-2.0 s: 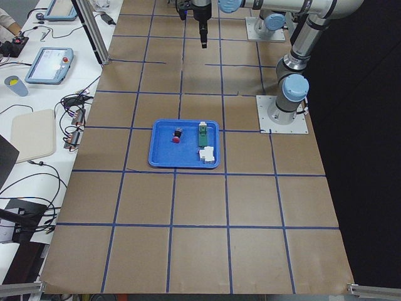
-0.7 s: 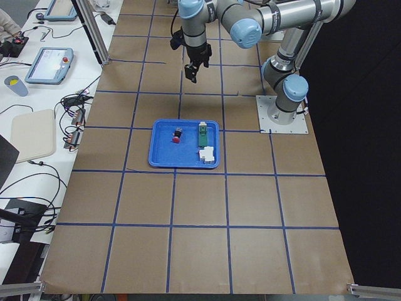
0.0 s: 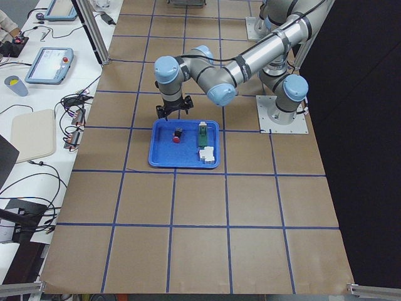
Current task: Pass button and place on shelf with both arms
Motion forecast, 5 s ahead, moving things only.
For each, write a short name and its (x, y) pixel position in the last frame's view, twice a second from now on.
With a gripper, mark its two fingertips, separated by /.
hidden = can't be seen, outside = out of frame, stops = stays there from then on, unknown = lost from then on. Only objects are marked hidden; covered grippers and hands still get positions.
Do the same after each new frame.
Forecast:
robot's left gripper: (169, 118)/(187, 112) (164, 134)/(182, 133) (164, 138)/(180, 140) (168, 139)/(184, 141) (172, 139)/(182, 140) (172, 134)/(180, 135) (172, 103)/(180, 104) (175, 64)/(182, 65) (183, 33)/(190, 34) (189, 18)/(197, 17) (194, 9)/(201, 8)

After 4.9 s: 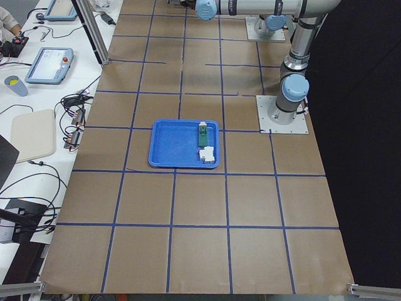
robot's left gripper: (193, 10)/(200, 9) (196, 5)/(203, 4) (196, 4)/(203, 4) (195, 3)/(203, 3) (196, 2)/(203, 1) (196, 1)/(204, 0) (198, 0)/outside (201, 3)/(208, 2) (195, 3)/(211, 0) (192, 12)/(207, 5) (195, 29)/(209, 21)

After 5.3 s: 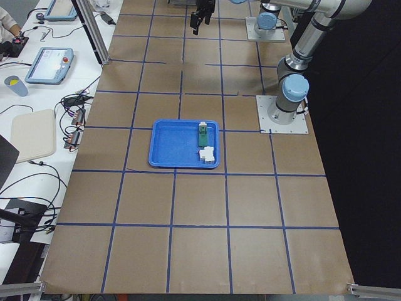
robot's left gripper: (196, 36)/(206, 27) (199, 41)/(206, 30) (201, 43)/(203, 30) (200, 46)/(200, 33) stops

